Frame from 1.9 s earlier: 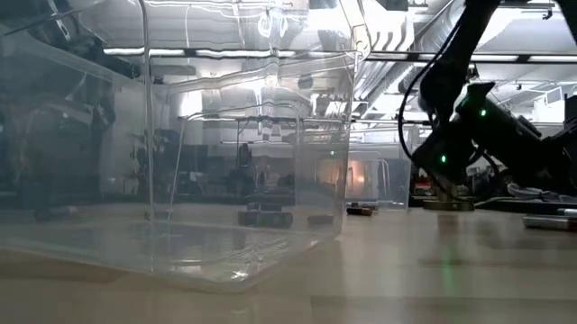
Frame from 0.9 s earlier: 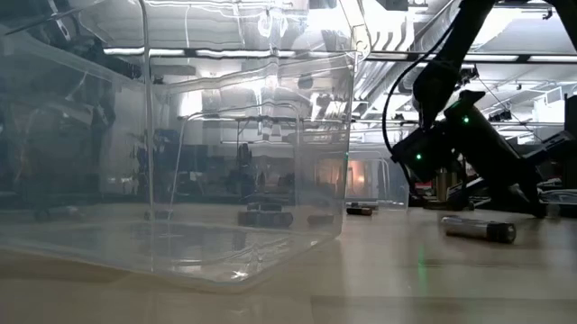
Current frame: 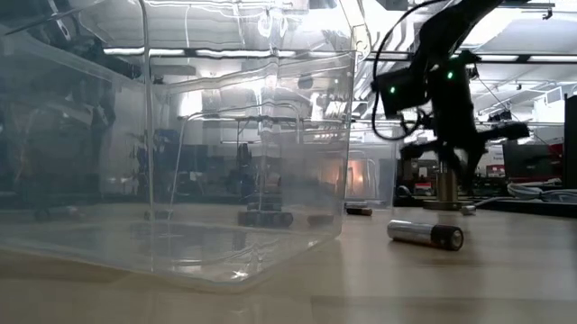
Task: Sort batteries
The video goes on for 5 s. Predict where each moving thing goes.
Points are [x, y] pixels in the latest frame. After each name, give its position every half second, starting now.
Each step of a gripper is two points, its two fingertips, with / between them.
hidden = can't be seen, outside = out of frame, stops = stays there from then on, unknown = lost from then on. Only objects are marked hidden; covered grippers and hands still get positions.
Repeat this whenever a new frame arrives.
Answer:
clear plastic bin: [339, 168] [331, 168] [322, 168] [314, 167] [307, 167] stops
small silver and black battery: [468, 210] [446, 209] [424, 208] [412, 207] [414, 208] [415, 208] [415, 208] [377, 208] [315, 207] [265, 207] [265, 207]
robot's right gripper: [466, 187]/[466, 187] [445, 183]/[445, 183] [429, 198]/[429, 198] [396, 197]/[406, 203] [384, 182]/[398, 189] [409, 190]/[415, 192] [420, 217]/[422, 217] [414, 162]/[415, 161] [343, 112]/[347, 116] [339, 57]/[346, 72] [446, 63]/[461, 96]

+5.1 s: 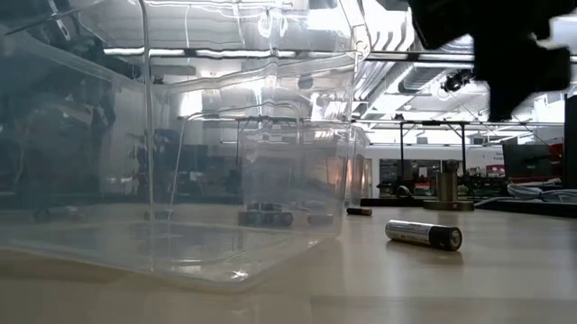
silver and black battery: [423, 235] [423, 235] [444, 190] [465, 145] [394, 114] [318, 115] [312, 206] stops
robot's left gripper: [145, 58]/[145, 58] [145, 58]/[145, 58] [145, 58]/[145, 58] [145, 58]/[145, 58] [145, 58]/[145, 58] [145, 58]/[145, 58] [145, 58]/[145, 58] [145, 58]/[145, 58] [149, 62]/[149, 62] [151, 46]/[151, 46] [78, 99]/[79, 95]
robot's right gripper: [471, 88]/[487, 120] [439, 215]/[441, 222] [412, 252]/[420, 249] [453, 175]/[454, 174] [376, 77]/[378, 78] [328, 88]/[333, 91] [314, 57]/[328, 71] [351, 41]/[359, 69] [374, 16]/[389, 57] [344, 26]/[360, 60] [333, 41]/[347, 73]

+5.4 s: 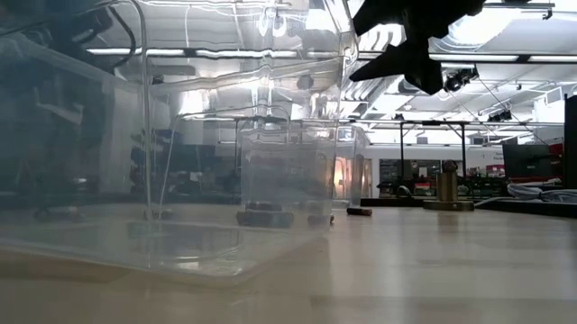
clear plastic bin: [155, 133] [155, 133] [155, 133] [155, 133] [155, 133] [155, 133] [156, 133] [159, 133] [206, 127] [214, 128] [213, 129]
copper and black Duracell battery: [47, 215] [47, 215] [47, 215] [47, 201] [49, 129] [61, 132] [152, 213] [269, 226] [314, 221] [329, 222] [330, 222]
robot's left gripper: [55, 151]/[81, 135] [31, 190]/[69, 181] [37, 210]/[73, 204] [57, 200]/[63, 200] [131, 83]/[133, 80] [75, 3]/outside outside outside outside outside outside
robot's right gripper: [340, 46]/[352, 78] [341, 49]/[353, 80] [340, 48]/[353, 80] [340, 49]/[353, 81] [339, 37]/[351, 68] [345, 15]/[354, 48] [346, 15]/[355, 48] stops

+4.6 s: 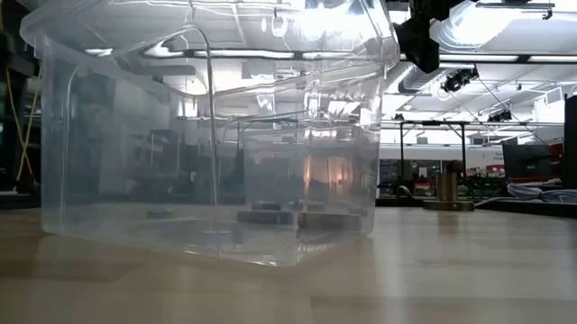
clear plastic bin: [213, 129] [213, 129] [213, 129] [219, 125] [218, 128] [217, 129] [217, 129] [277, 129] [361, 129] stops
copper and black Duracell battery: [330, 222] [330, 222] [330, 222] [331, 222] [333, 221] [333, 221] [333, 221] [372, 223] [428, 225] stops
copper and black Duracell battery: hidden hidden hidden hidden hidden [198, 195] [193, 198] [220, 213] [265, 217] [271, 218] [276, 219]
small copper and black battery: [83, 218] [83, 218] [83, 218] [83, 218] [83, 218] [83, 218] [83, 218] [83, 218] [83, 218] [90, 211] [108, 193]
robot's left gripper: outside outside outside outside outside [190, 5]/outside [104, 88]/[99, 68] [166, 93]/[164, 71] [114, 124]/[93, 119] [111, 192]/[64, 194] [117, 183]/[114, 183]
robot's right gripper: [347, 19]/[356, 51] [347, 19]/[357, 52] [347, 19]/[357, 52] [347, 19]/[357, 52] [345, 23]/[355, 54] [345, 23]/[355, 54] [345, 23]/[355, 54] outside outside/[415, 5] outside/[413, 13] outside/[412, 14]

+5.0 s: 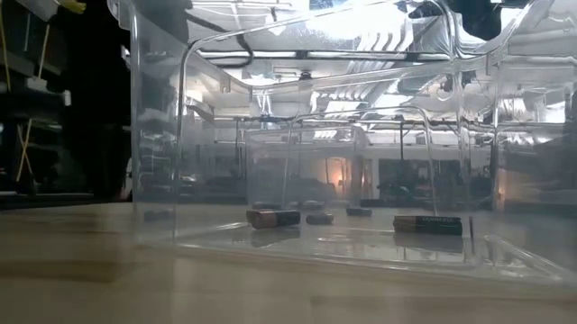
copper and black Duracell battery: [276, 219] [276, 219] [277, 219] [293, 223] [305, 225] stops
small copper and black battery: [108, 193] [207, 51] [308, 191] [368, 224] stops
small dark battery: [160, 215] [160, 215] [160, 215] [160, 215] [165, 215] [190, 212] [219, 210] [242, 209] [262, 208] [281, 207] [281, 207]
robot's left gripper: [117, 183]/[114, 183] [219, 35]/[219, 35] [273, 3]/outside [173, 126]/[180, 111] [149, 195]/[166, 190] [158, 198]/[161, 197] [212, 160]/[208, 162] [232, 208]/[225, 211] [210, 163]/[210, 163] [253, 13]/[253, 13] [280, 12]/outside
robot's right gripper: outside/[412, 14] outside/[411, 16] outside/[411, 17] outside/[412, 20] outside/[412, 21] outside/[413, 23] outside/[413, 23] outside/[411, 21] outside/[410, 24] outside/[407, 24] outside/[377, 26]

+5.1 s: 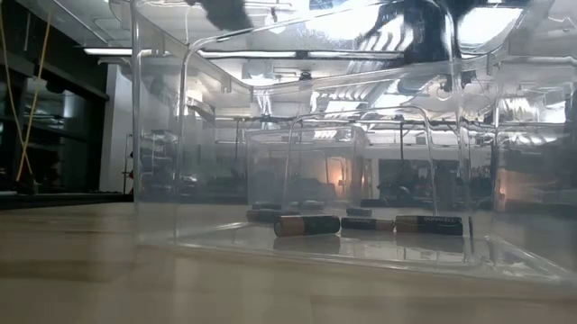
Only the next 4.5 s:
small copper and black battery: [359, 212] [359, 212] [373, 165] [398, 87] [371, 91] [311, 149] [251, 208] [239, 220] stops
copper and black Duracell battery: [307, 226] [307, 226] [307, 226] [307, 226] [318, 230] [337, 238] [355, 245] [360, 247] stops
small dark battery: [281, 207] [281, 207] [281, 207] [281, 207] [278, 207] [274, 208] [269, 208] [244, 145] [236, 43] [243, 16]
robot's left gripper: [262, 18]/[254, 4] [212, 24]/[213, 6] [209, 26]/[212, 8] [219, 19]/[223, 3] [244, 89]/[247, 82] [252, 167]/[253, 168] [271, 198]/[273, 198] [247, 161]/[246, 161] outside outside
robot's right gripper: [360, 37]/[374, 64] [362, 181]/[382, 186] [363, 211]/[371, 211] [372, 35]/[373, 37] [362, 11]/[365, 26] outside outside outside outside outside

